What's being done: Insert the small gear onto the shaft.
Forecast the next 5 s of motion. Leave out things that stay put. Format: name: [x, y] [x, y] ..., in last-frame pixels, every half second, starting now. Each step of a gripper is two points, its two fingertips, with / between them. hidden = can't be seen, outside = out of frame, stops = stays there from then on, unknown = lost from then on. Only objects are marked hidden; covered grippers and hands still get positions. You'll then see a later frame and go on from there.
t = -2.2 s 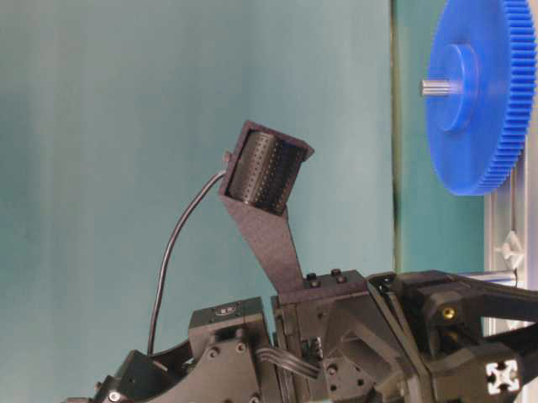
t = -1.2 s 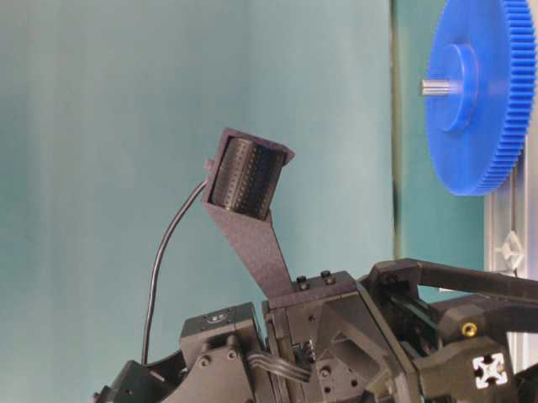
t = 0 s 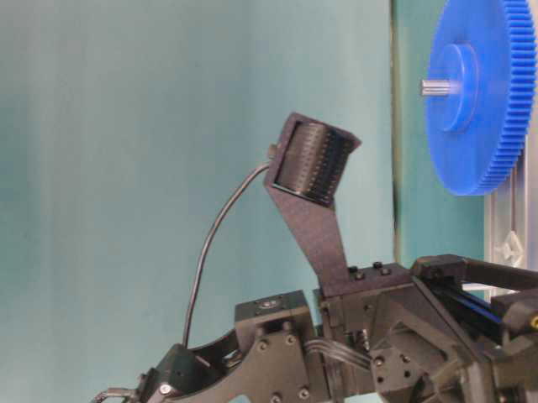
small blue gear: hidden hidden hidden hidden [514, 298] [392, 301] [340, 295] [309, 287] [323, 281] [378, 288] [410, 286]
black robot gripper: outside outside outside outside [526, 311]/[492, 284] [383, 317]/[367, 288] [327, 308]/[317, 281] [299, 295]/[290, 272] [316, 286]/[307, 267] [373, 292]/[360, 276] [406, 288]/[389, 275]

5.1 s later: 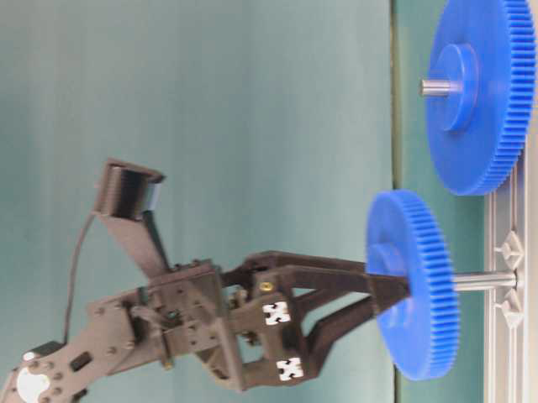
small blue gear: [413, 285] [430, 287] [426, 285] [435, 281] [441, 280] [438, 289] [441, 289] [452, 289] [458, 288] [464, 287] [482, 284]
black robot gripper: [409, 287]/[392, 274] [427, 289]/[409, 275] [424, 285]/[407, 274] [435, 273]/[417, 263] [443, 267]/[423, 259] [437, 286]/[418, 276] [438, 288]/[419, 276] [450, 293]/[430, 280] [457, 294]/[436, 280] [463, 298]/[442, 285] [461, 318]/[431, 303]

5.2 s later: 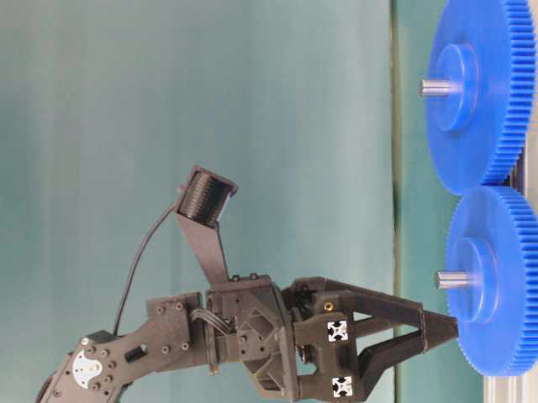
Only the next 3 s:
black robot gripper: [458, 327]/[424, 311] [400, 332]/[371, 311] [372, 327]/[347, 306] [362, 319]/[337, 298] [359, 307]/[334, 289] [357, 301]/[333, 284] [356, 298]/[333, 282]

